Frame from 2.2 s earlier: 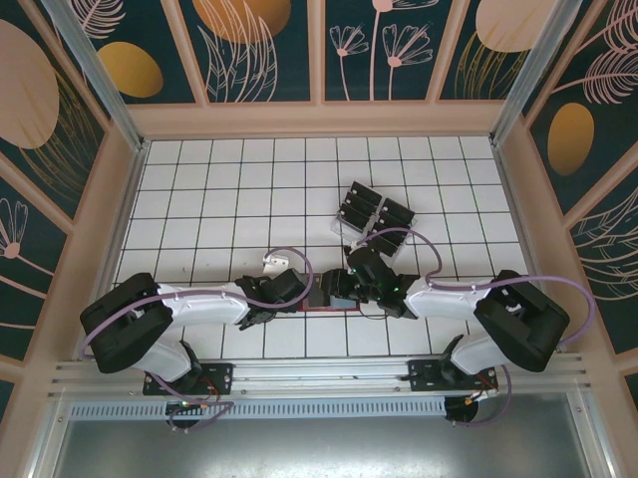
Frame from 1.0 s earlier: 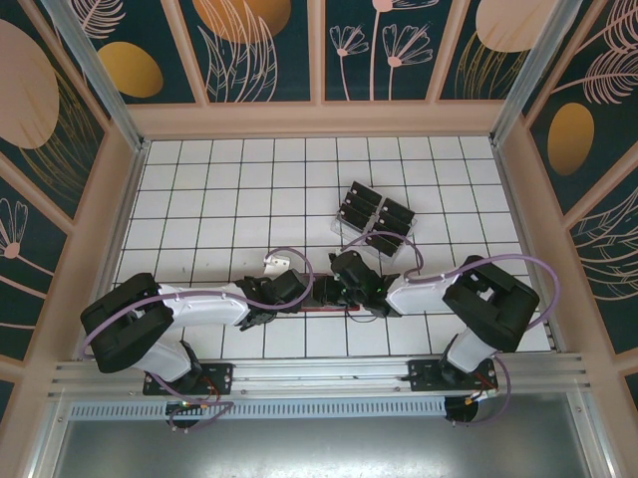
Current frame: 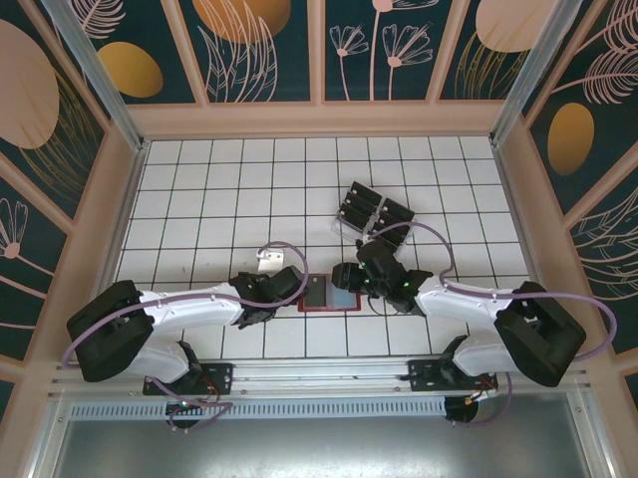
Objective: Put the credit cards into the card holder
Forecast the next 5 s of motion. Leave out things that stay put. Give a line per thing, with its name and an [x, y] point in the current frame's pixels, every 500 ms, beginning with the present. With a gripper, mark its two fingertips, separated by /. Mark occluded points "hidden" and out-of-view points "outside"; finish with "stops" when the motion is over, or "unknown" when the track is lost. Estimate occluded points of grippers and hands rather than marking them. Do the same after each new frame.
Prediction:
robot's left gripper: [253, 277]/[289, 280] [275, 270]/[310, 273] [282, 275]/[316, 278] [277, 281]/[311, 285] [277, 281]/[310, 287] [277, 281]/[310, 287] [277, 284]/[310, 291] [282, 286]/[314, 294] [285, 285]/[317, 294] stops
robot's right gripper: [335, 274]/[348, 276] [340, 277]/[353, 279] [335, 283]/[347, 284] [329, 280]/[341, 282] [328, 277]/[340, 279] [327, 281]/[339, 282] [320, 279]/[331, 281] [319, 277]/[329, 281] [315, 277]/[325, 281] stops

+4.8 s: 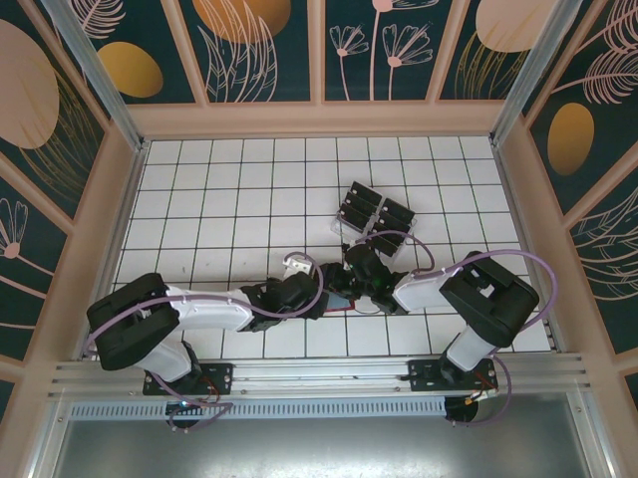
robot's left gripper: [289, 286]/[321, 296] [288, 286]/[320, 295] [287, 286]/[320, 295] [287, 286]/[320, 295] [287, 286]/[319, 295] [276, 286]/[310, 293] [257, 282]/[291, 281] [249, 288]/[283, 285] [252, 281]/[287, 279] [254, 248]/[290, 245] [254, 243]/[289, 239]
robot's right gripper: [314, 276]/[324, 281] [317, 271]/[327, 275] [330, 273]/[340, 277] [330, 279]/[340, 282] [325, 281]/[335, 284] [321, 283]/[331, 286] [299, 280]/[310, 282] [286, 280]/[298, 282] [315, 233]/[328, 235] [370, 231]/[383, 229] [377, 242]/[388, 238]

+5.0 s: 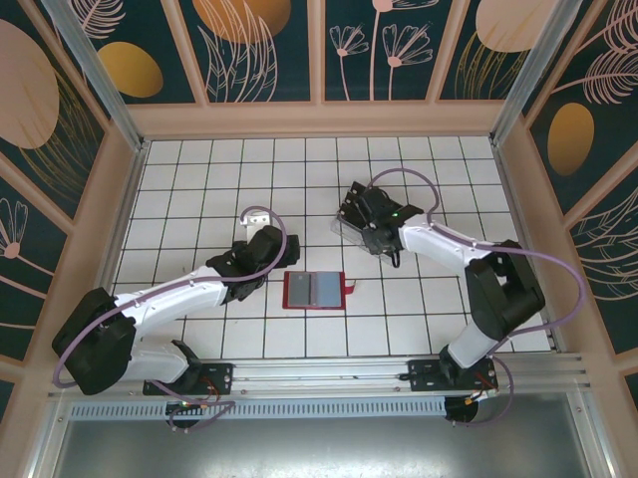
black credit card: hidden hidden hidden hidden hidden hidden hidden [323, 277] [326, 284] [333, 286] [333, 286]
clear stand with black cards: [374, 222] [374, 222] [374, 222] [374, 222] [375, 221] [379, 218] [383, 216] stops
robot's left gripper: [253, 243]/[289, 239] [256, 242]/[291, 238] [258, 243]/[293, 240] [259, 244]/[294, 241] [259, 245]/[294, 242] [260, 243]/[295, 240] [252, 248]/[287, 245] [246, 260]/[281, 257] [249, 263]/[283, 261] [254, 269]/[288, 268] [263, 283]/[297, 289]
robot's right gripper: [377, 242]/[388, 238] [378, 243]/[389, 238] [379, 243]/[389, 238] [374, 246]/[380, 243] [377, 246]/[379, 245] [372, 232]/[372, 232] [331, 247]/[331, 246] [322, 274]/[323, 274] [333, 284]/[334, 284] stops

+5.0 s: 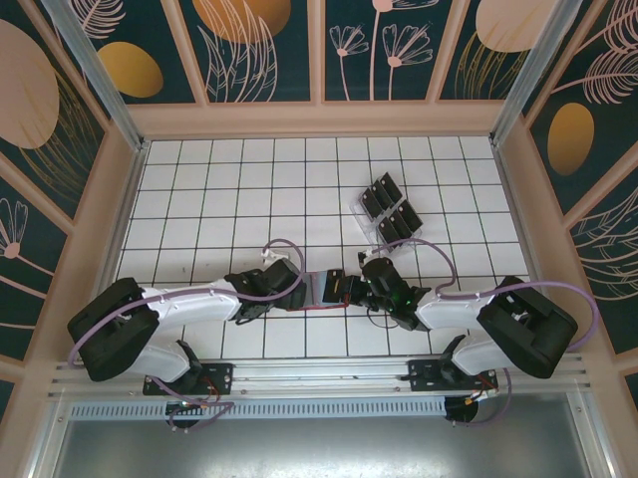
black credit card: [333, 286] [333, 285] [328, 280] [325, 279] [323, 279] [321, 280] [321, 282] stops
robot's left gripper: [263, 283]/[297, 289] [258, 283]/[292, 288] [254, 286]/[289, 289] [257, 283]/[292, 285] [255, 289]/[289, 290] stops
robot's right gripper: [338, 285]/[338, 285] [338, 285]/[338, 285] [332, 278]/[332, 278] [329, 278]/[329, 278] [327, 277]/[327, 277] [328, 280]/[328, 280] [326, 281]/[326, 281] [325, 283]/[325, 283] stops

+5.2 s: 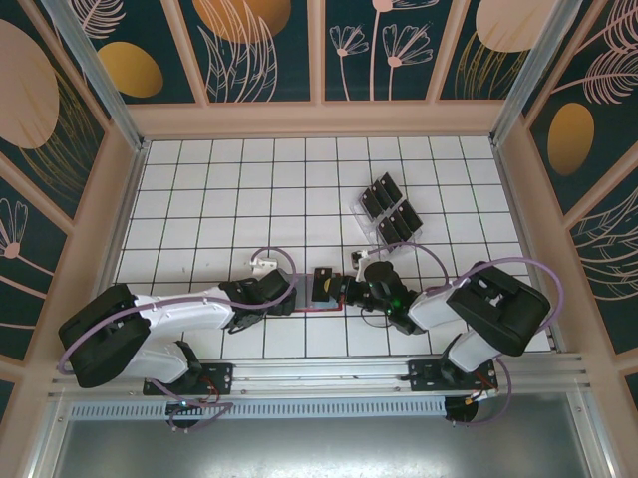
black credit card: [322, 285] [319, 283] [316, 285] [315, 287] [314, 291] [311, 292] [306, 291] stops
robot's left gripper: [251, 291]/[286, 294] [251, 292]/[285, 294] [250, 292]/[285, 294] [250, 292]/[285, 294] [250, 292]/[285, 294] [250, 292]/[285, 294] [250, 292]/[285, 294] [254, 283]/[289, 285] [240, 288]/[275, 286] [239, 293]/[274, 291] [240, 294]/[274, 292]
robot's right gripper: [327, 284]/[327, 284] [324, 282]/[325, 282] [321, 284]/[321, 285] [319, 286]/[320, 286] [319, 291]/[319, 291] [316, 291]/[316, 291] [310, 290]/[311, 290] [306, 282]/[316, 284] [310, 283]/[319, 284] [306, 283]/[312, 284] [297, 282]/[302, 282]

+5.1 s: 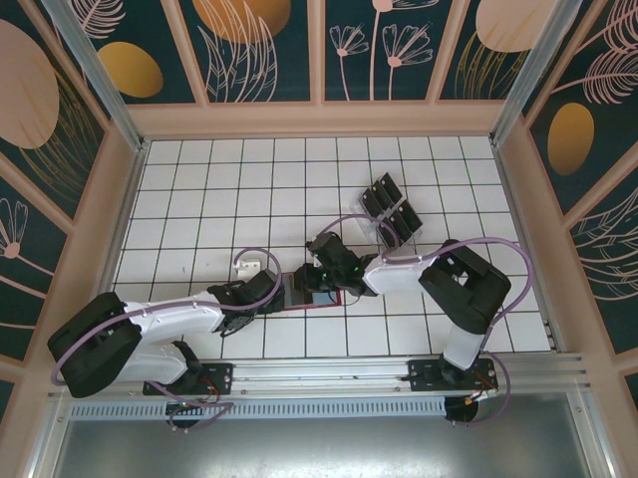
black credit card: [302, 289] [302, 289] [301, 289] [297, 289] [294, 292] [295, 295] [297, 297] [296, 297] [293, 297] stops
robot's right gripper: [296, 282]/[301, 282] [302, 277]/[311, 277] [305, 283]/[314, 283] [304, 285]/[308, 285] [295, 286]/[302, 285] [298, 291]/[307, 290] [299, 285]/[307, 284] [305, 299]/[312, 299] [302, 300]/[307, 300] [297, 302]/[302, 302] [296, 303]/[301, 302]

